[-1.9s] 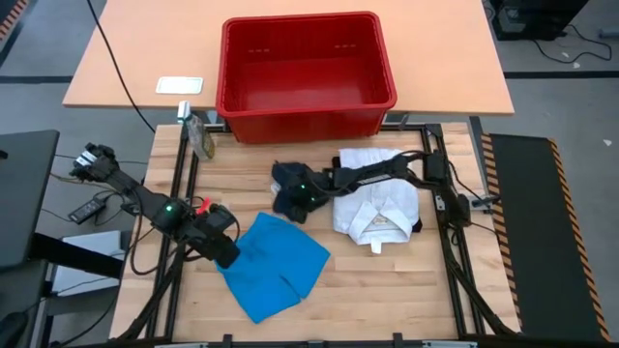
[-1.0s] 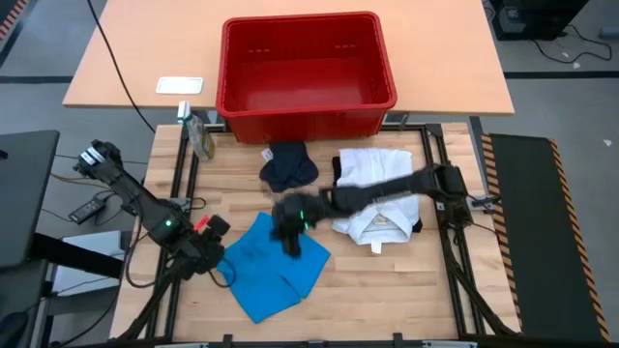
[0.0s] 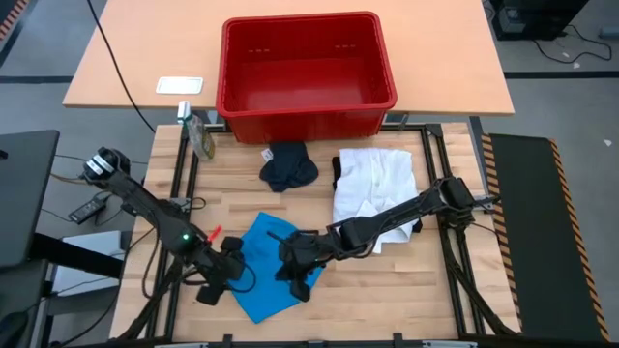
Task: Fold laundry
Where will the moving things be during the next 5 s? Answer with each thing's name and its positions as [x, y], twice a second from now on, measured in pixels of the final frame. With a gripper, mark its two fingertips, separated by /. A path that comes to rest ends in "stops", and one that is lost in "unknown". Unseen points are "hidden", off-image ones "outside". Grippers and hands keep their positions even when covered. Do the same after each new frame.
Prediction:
bright blue shorts: [273, 265] [274, 265] [289, 266] [291, 264] [293, 263] [294, 267] [296, 283] [299, 275] [298, 270] [296, 271] [288, 278]
robot's left gripper: [241, 272]/[233, 289] [240, 277]/[237, 293] [269, 297]/[270, 310] [273, 299]/[270, 314] [255, 291]/[246, 304] [255, 286]/[250, 296] [256, 313]/[255, 314] [267, 262]/[267, 263] [262, 243]/[266, 252] [271, 256]/[275, 270] [257, 263]/[259, 274]
robot's right gripper: [275, 280]/[275, 277] [293, 283]/[293, 282] [320, 276]/[320, 276] [318, 266]/[318, 266] [318, 306]/[319, 299] [318, 319]/[318, 306] [321, 321]/[321, 320] [331, 272]/[332, 272] [325, 259]/[333, 256] [310, 263]/[316, 255] [318, 282]/[323, 276]

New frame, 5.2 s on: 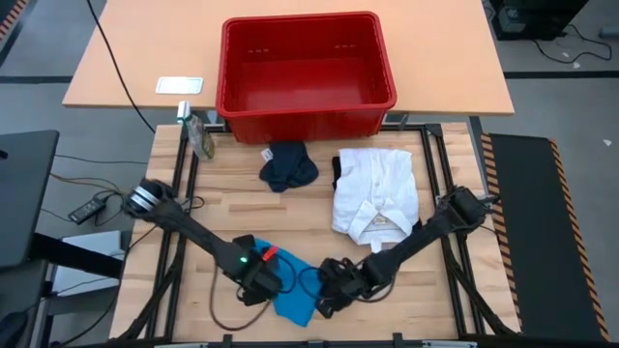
bright blue shorts: [285, 280] [282, 283] [282, 283] [286, 284] [296, 283] [318, 263] [358, 213] [365, 200] [372, 187] [375, 182] [374, 182]
robot's left gripper: [252, 264]/[255, 276] [262, 236]/[265, 253] [279, 240]/[273, 256] [275, 249]/[271, 263] [284, 265]/[284, 265] [297, 236]/[297, 236] [335, 197]/[335, 197] [358, 201]/[358, 202] [355, 169]/[356, 169] [350, 154]/[352, 164] [352, 188]/[349, 201]
robot's right gripper: [317, 292]/[322, 285] [307, 278]/[315, 267] [318, 279]/[331, 265] [315, 282]/[325, 268] [322, 287]/[323, 286] [337, 273]/[338, 273] [389, 226]/[390, 225] [417, 200]/[418, 200] [409, 174]/[412, 174] [409, 159]/[420, 159] [390, 186]/[399, 183]

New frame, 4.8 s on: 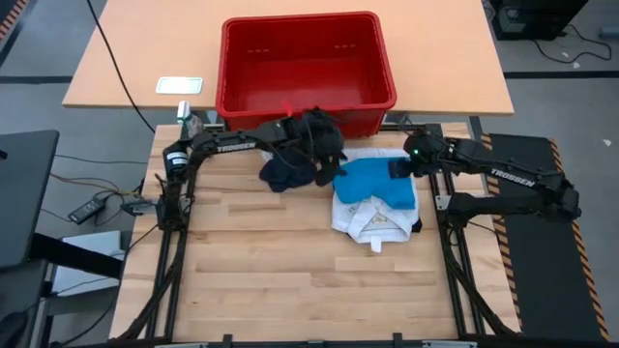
navy drawstring shorts: [288, 166] [288, 166] [288, 166] [288, 166] [288, 196] [287, 225] [293, 247] [301, 264] [308, 277] [305, 276] [303, 273]
robot's left gripper: [347, 161]/[347, 175] [353, 205]/[350, 217] [325, 193]/[324, 204] [296, 164]/[298, 174] [284, 169]/[287, 177] [282, 206]/[282, 206] [285, 243]/[288, 252] [307, 246]/[313, 260] [334, 246]/[334, 262] [322, 247]/[322, 249] [314, 240]/[314, 241]
robot's right gripper: [394, 168]/[404, 167] [383, 192]/[391, 189] [390, 204]/[397, 201] [381, 178]/[388, 176] [374, 182]/[381, 181] [367, 191]/[372, 190] [338, 232]/[340, 227] [340, 254]/[344, 250] [361, 257]/[366, 254] [361, 258]/[366, 255] [335, 256]/[339, 254]

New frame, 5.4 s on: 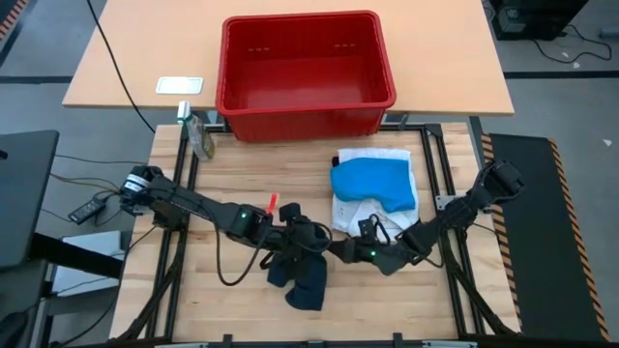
navy drawstring shorts: [301, 272] [301, 271] [295, 244] [278, 210] [282, 234] [278, 264] [269, 250] [269, 250] [272, 254] [280, 267] [290, 270]
robot's left gripper: [313, 242]/[313, 243] [310, 238]/[310, 239] [266, 204]/[267, 205] [250, 184]/[250, 185] [245, 232]/[246, 233] [242, 222]/[242, 222] [223, 206]/[233, 213] [234, 253]/[237, 261] [241, 293]/[244, 299] [283, 286]/[287, 293] [240, 277]/[239, 285]
robot's right gripper: [323, 243]/[329, 242] [322, 240]/[323, 240] [338, 236]/[338, 235] [326, 194]/[327, 194] [323, 234]/[324, 233] [312, 215]/[313, 214] [302, 202]/[313, 195] [296, 237]/[304, 229] [310, 261]/[317, 252] [318, 280]/[322, 267] [272, 293]/[276, 279]

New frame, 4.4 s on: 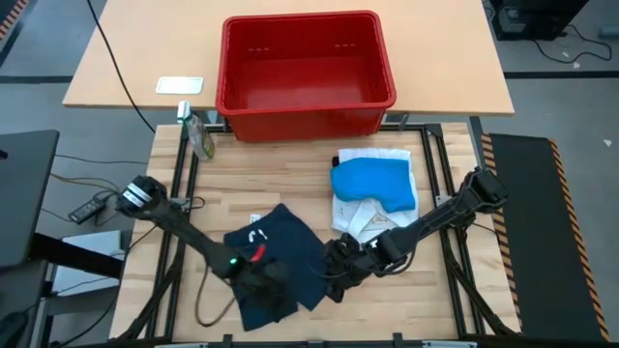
navy drawstring shorts: [279, 267] [288, 269] [297, 272] [305, 275] [308, 273] [310, 269] [290, 269] [290, 263] [300, 260] stops
robot's left gripper: [284, 296]/[288, 302] [249, 277]/[248, 285] [218, 273]/[216, 279] [249, 284]/[245, 290] [257, 270]/[249, 279] [259, 258]/[257, 267] [234, 263]/[234, 269] [241, 287]/[243, 292] [265, 278]/[266, 284] [261, 294]/[258, 302] [258, 295]/[252, 310]
robot's right gripper: [318, 276]/[323, 264] [279, 292]/[282, 278] [296, 309]/[299, 299] [313, 313]/[318, 302] [297, 321]/[304, 306] [314, 309]/[322, 297] [327, 305]/[337, 296] [311, 284]/[320, 274] [310, 309]/[314, 297] [327, 330]/[329, 317] [339, 322]/[341, 312]

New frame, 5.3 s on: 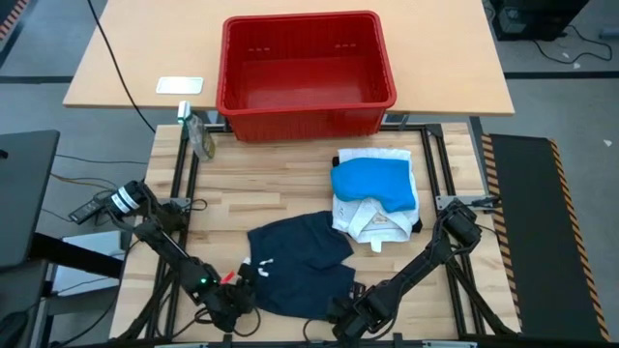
navy drawstring shorts: [301, 265] [302, 275] [303, 254] [302, 251] [303, 248] [305, 245] [306, 261] [329, 261] [368, 193] [375, 184] [377, 189]
robot's left gripper: [257, 295]/[254, 304] [253, 292]/[252, 293] [259, 237]/[259, 239] [259, 224]/[263, 232] [260, 228]/[267, 245] [265, 226]/[273, 239] [271, 257]/[271, 258] [299, 259]/[299, 260] [335, 189]/[335, 190] [346, 175]/[348, 177] [339, 179]/[347, 188]
robot's right gripper: [343, 321]/[343, 319] [338, 310]/[338, 309] [339, 239]/[339, 239] [344, 248]/[349, 242] [335, 266]/[350, 261] [335, 266]/[353, 265] [327, 264]/[329, 263] [350, 258]/[351, 257] [398, 204]/[399, 204] [415, 185]/[417, 185] [408, 178]/[429, 174]

